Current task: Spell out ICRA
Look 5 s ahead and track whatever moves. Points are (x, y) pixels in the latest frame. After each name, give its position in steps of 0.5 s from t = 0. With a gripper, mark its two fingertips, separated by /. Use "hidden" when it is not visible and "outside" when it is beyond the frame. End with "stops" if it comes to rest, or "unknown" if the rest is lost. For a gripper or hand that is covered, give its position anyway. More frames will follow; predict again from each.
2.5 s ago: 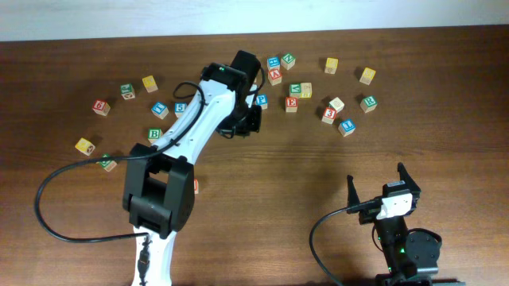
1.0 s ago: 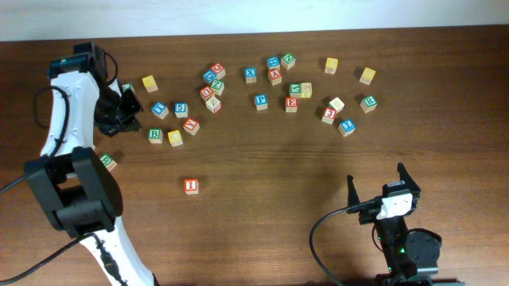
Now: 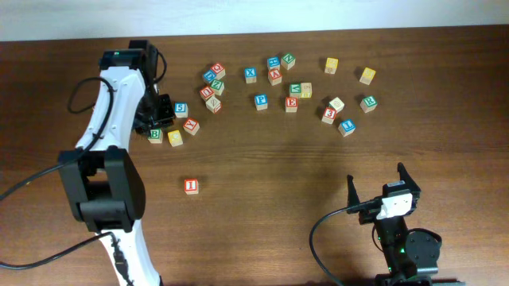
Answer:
yellow letter block: (175, 138) (175, 138) (175, 138) (175, 138) (176, 139) (181, 142) (196, 149) (230, 161) (238, 172) (232, 179) (226, 186)
robot's left gripper: (153, 134)/(167, 130) (159, 130)/(177, 125) (163, 139)/(181, 135) (165, 139)/(181, 135) (171, 138)/(177, 136) (174, 138)/(180, 136) (192, 146)/(197, 145) (231, 157)/(237, 158) (232, 171)/(238, 171) (224, 178)/(229, 179) (213, 180)/(235, 180)

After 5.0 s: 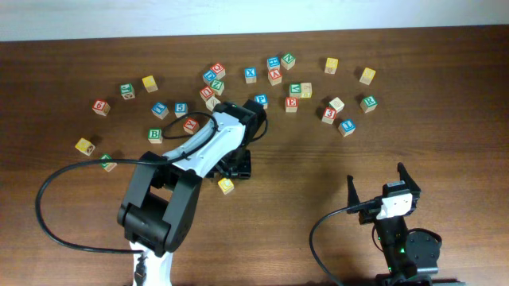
yellow letter block: (226, 186) (226, 185) (226, 185) (224, 187) (223, 188) (221, 187) (220, 187) (217, 187) stops
robot's left gripper: (213, 180)/(235, 180) (222, 170)/(239, 170) (238, 177)/(246, 178) (234, 186)/(241, 186) (231, 189)/(239, 190) (230, 186)/(234, 186) (229, 184)/(234, 185) (226, 186)/(229, 187) (227, 186)/(228, 186) (230, 196)/(231, 196) (229, 193)/(229, 193)

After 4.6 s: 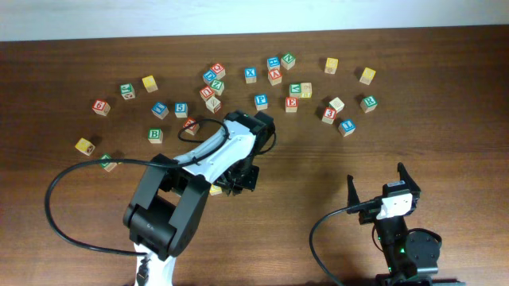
robot's left gripper: (230, 194)/(230, 195) (229, 193)/(229, 193) (223, 190)/(223, 190) (218, 187)/(218, 187) (220, 184)/(220, 184) (221, 183)/(221, 183) (221, 182)/(221, 182) (221, 182)/(221, 182) (222, 187)/(222, 187) (220, 186)/(220, 186) (216, 184)/(216, 184)

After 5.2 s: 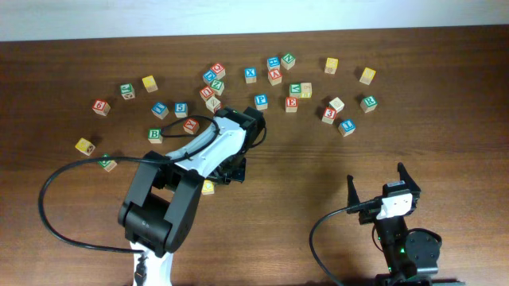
robot's left gripper: (215, 184)/(215, 184) (218, 197)/(218, 197) (216, 199)/(216, 199) (213, 197)/(213, 197) (215, 196)/(215, 196) (217, 192)/(217, 192) (215, 190)/(215, 190) (212, 188)/(212, 188) (212, 187)/(212, 187) (217, 163)/(218, 163) (142, 108)/(142, 108)

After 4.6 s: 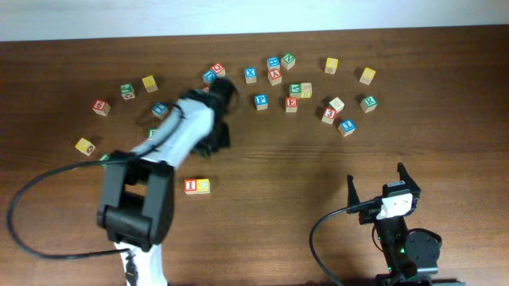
robot's left gripper: (207, 150)/(208, 150) (129, 111)/(131, 110) (98, 128)/(128, 108) stops
robot's right gripper: (350, 176)/(392, 168) (350, 176)/(392, 168) (350, 176)/(392, 168) (350, 176)/(392, 168) (350, 176)/(392, 168) (350, 176)/(392, 168) (350, 176)/(392, 168) (350, 176)/(391, 168) (361, 166)/(403, 160) (374, 103)/(421, 98) (359, 72)/(402, 77)

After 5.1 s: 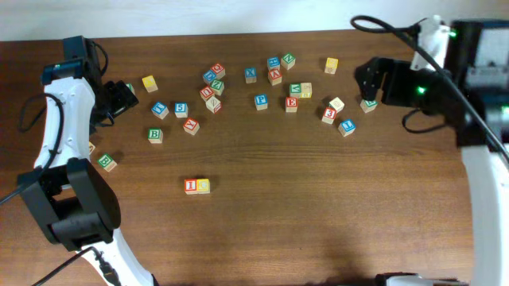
robot's right gripper: (356, 74)/(397, 80) (352, 76)/(392, 83) (352, 76)/(392, 83) (352, 76)/(392, 83) (352, 76)/(392, 83) (336, 72)/(336, 72) (331, 85)/(331, 85) (336, 103)/(336, 103) (325, 92)/(338, 93) (333, 92)/(353, 95) (338, 96)/(346, 98)

